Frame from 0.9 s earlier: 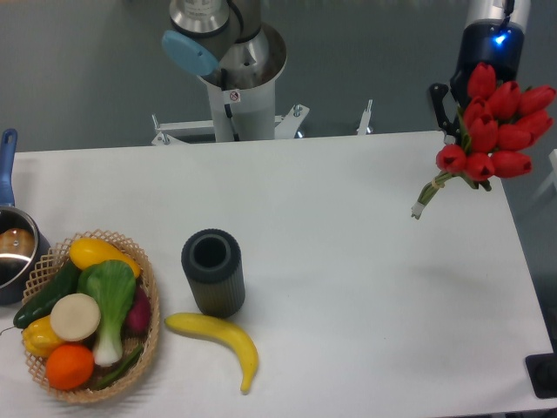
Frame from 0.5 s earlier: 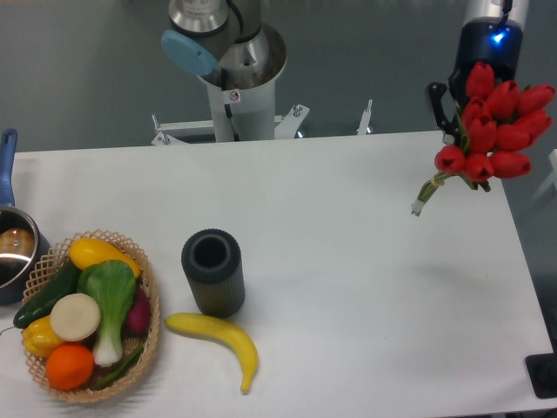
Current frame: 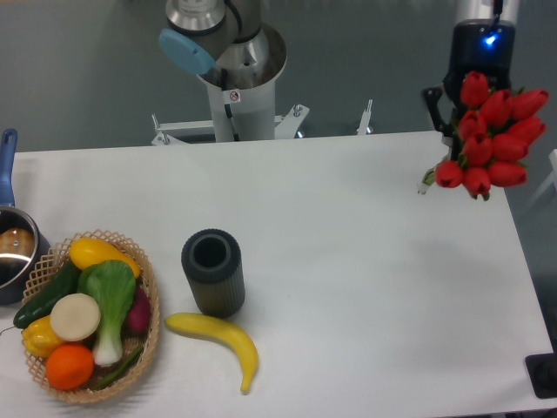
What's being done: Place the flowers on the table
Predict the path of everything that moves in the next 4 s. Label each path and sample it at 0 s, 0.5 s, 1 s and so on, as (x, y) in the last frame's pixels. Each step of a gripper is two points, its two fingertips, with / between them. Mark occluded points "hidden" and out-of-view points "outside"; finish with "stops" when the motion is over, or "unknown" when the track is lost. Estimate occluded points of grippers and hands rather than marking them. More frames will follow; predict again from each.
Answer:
red tulip bouquet: (486, 143) (441, 174) (400, 211) (381, 249) (362, 287) (362, 297) (368, 304) (377, 309) (377, 309)
gripper: (479, 162)/(452, 160) (440, 176)/(415, 177) (405, 209)/(383, 208) (378, 248)/(358, 245) (376, 275)/(356, 272) (378, 287)/(357, 284) (375, 290)/(352, 286) (400, 290)/(351, 283) (455, 240)/(396, 241)

